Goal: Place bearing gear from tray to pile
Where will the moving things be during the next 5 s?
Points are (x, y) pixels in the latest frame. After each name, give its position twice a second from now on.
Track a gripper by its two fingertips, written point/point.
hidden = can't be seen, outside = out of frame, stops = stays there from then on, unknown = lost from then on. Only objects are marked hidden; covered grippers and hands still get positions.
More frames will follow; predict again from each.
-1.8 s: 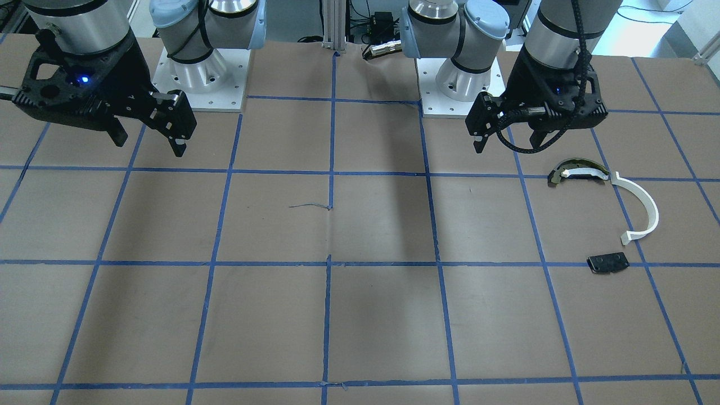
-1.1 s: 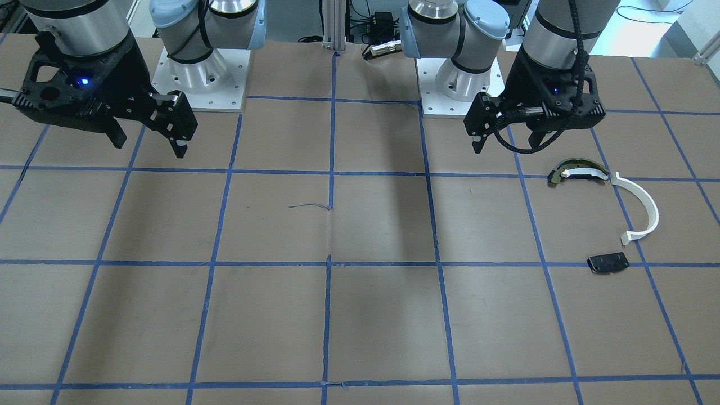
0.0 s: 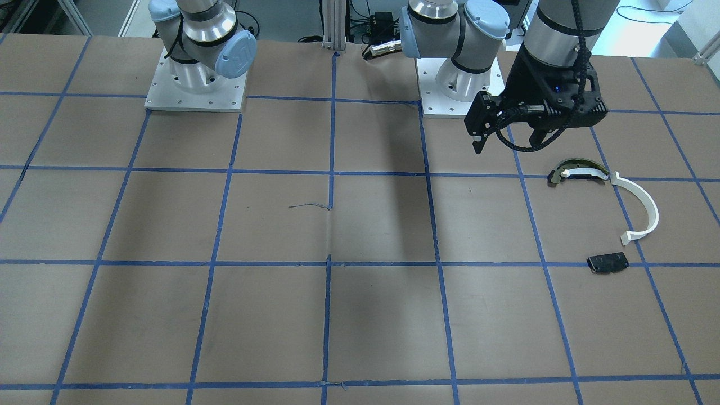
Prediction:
robot's right gripper: outside outside outside outside outside outside outside outside (141, 158)/(133, 161) (283, 196)/(276, 198) (337, 229)/(331, 231)

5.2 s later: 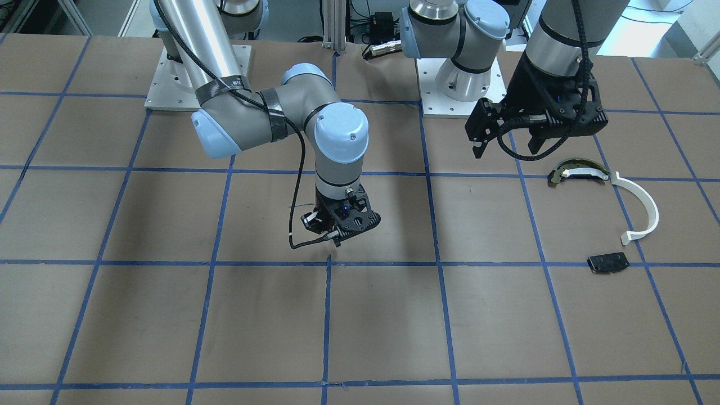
robot's left gripper: (529, 151)/(478, 155) (521, 159)/(471, 162) (457, 184)/(408, 184) (395, 210)/(350, 205) (372, 236)/(330, 229) (365, 237)/(327, 228) (367, 236)/(330, 227) (363, 238)/(333, 230) (361, 240)/(334, 234) (354, 240)/(341, 237) (376, 244)/(368, 242)
robot's right gripper: (337, 231)/(330, 234) (303, 218)/(277, 229) (174, 179)/(129, 201) (17, 171)/outside outside outside outside outside outside outside outside

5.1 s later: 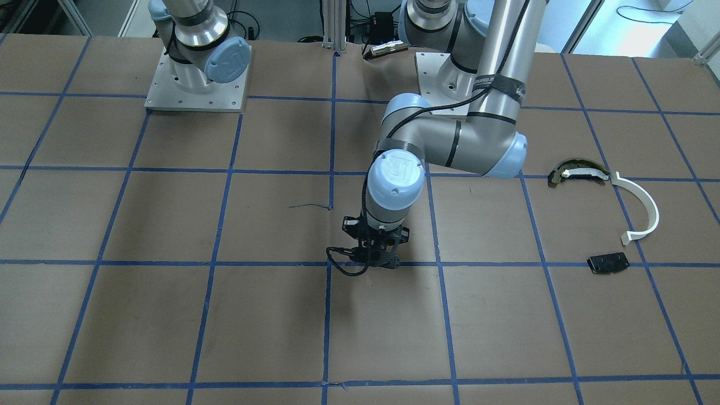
robot's left gripper: (382, 244)/(374, 243) (470, 238)/(462, 237) (546, 220)/(539, 220) (600, 202)/(593, 202) (614, 204)/(608, 204) (612, 210)/(607, 210) (605, 209)/(601, 209) (614, 208)/(595, 208) (593, 237)/(556, 236) (483, 267)/(440, 256) (392, 256)/(354, 237)
robot's right gripper: outside (65, 145)/(49, 147) (254, 178)/(240, 178) (353, 216)/(342, 217) (357, 222)/(336, 225) (288, 195)/(242, 204) (204, 163)/(151, 168) (193, 156)/(142, 155) stops

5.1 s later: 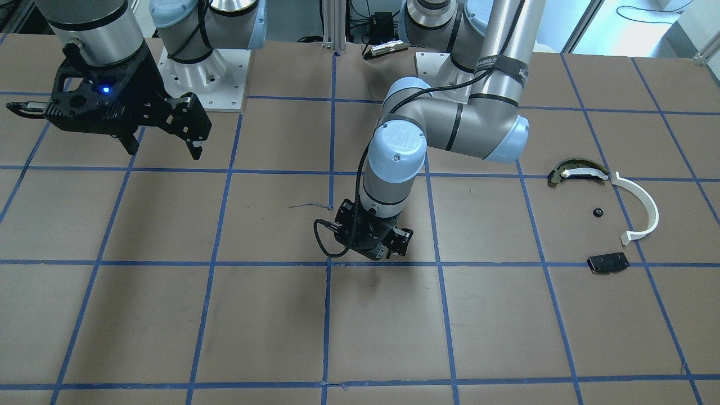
robot's left gripper: (388, 255)/(351, 236) (374, 253)/(339, 234) (367, 252)/(334, 234) (362, 249)/(335, 234) (353, 247)/(342, 241) (360, 248)/(351, 244) (456, 266)/(445, 263) (588, 245)/(579, 244) (612, 213)/(604, 213) (597, 208)/(590, 208) (597, 210)/(590, 210)

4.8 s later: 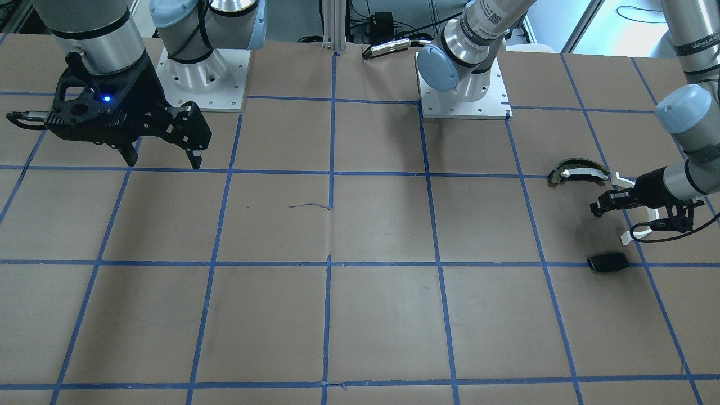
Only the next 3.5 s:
robot's left gripper: (597, 209)/(590, 209) (596, 211)/(589, 211) (606, 211)/(586, 210) (631, 214)/(599, 215) (633, 197)/(588, 197) (578, 163)/(527, 166) (531, 153)/(479, 155) (525, 157)/(473, 157)

